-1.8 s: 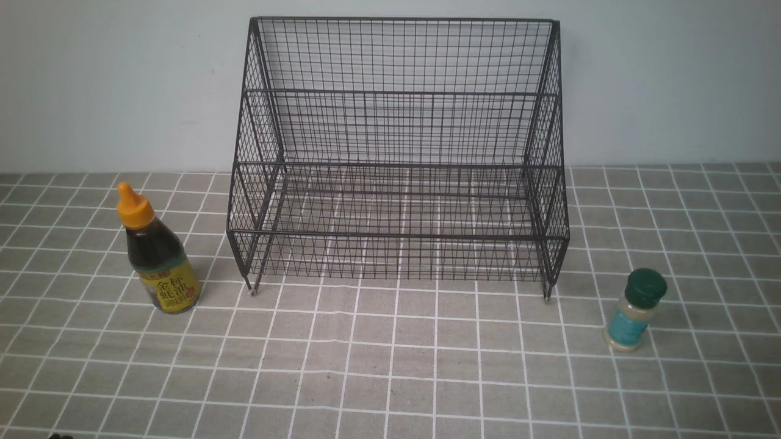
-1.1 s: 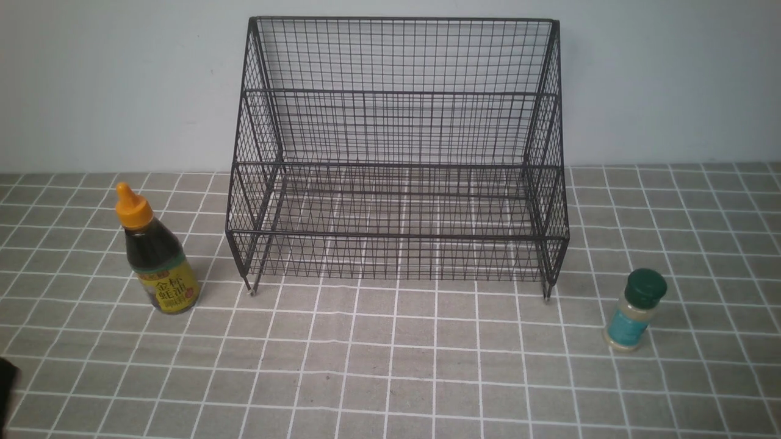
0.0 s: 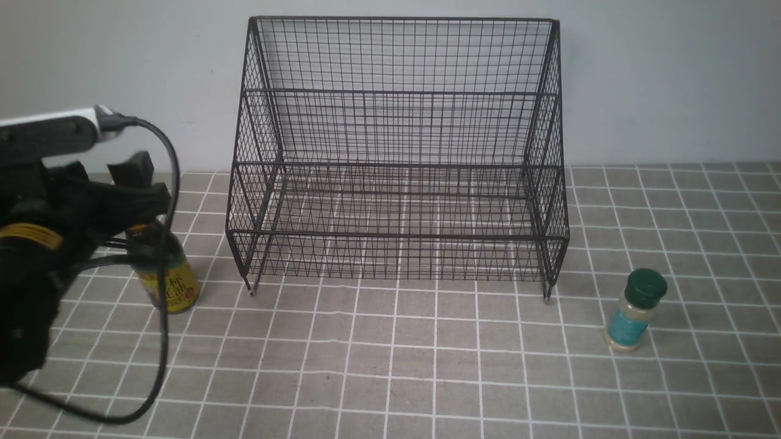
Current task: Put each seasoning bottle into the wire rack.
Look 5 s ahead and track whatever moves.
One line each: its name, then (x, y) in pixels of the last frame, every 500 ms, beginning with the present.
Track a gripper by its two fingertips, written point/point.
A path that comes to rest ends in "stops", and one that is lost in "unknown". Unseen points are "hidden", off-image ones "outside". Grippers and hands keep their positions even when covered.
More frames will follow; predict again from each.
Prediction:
dark sauce bottle with orange cap: (159, 252) (146, 193) (160, 142) (271, 148) (294, 197) (297, 205) stops
robot's left gripper: (64, 140)/(123, 130) (113, 173)/(142, 168) outside (250, 44)/(280, 50) (275, 112)/(303, 116) (225, 113)/(277, 121) (91, 242)/(92, 242) outside outside outside outside
robot's right gripper: outside outside outside outside outside outside outside outside outside (639, 286)/(685, 282) (613, 292)/(668, 286)

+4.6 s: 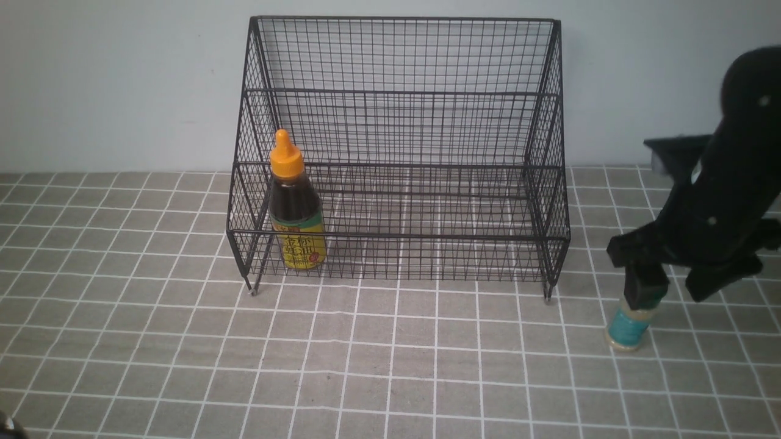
small shaker with green cap: (636, 310) (642, 306) (627, 237) (548, 183) (502, 213) (497, 230) stops
robot's right gripper: (634, 302)/(689, 295) (617, 299)/(658, 293) (630, 212)/(667, 206) (509, 147)/(544, 136) (484, 218)/(514, 206) (481, 171)/(525, 155) outside outside outside stops

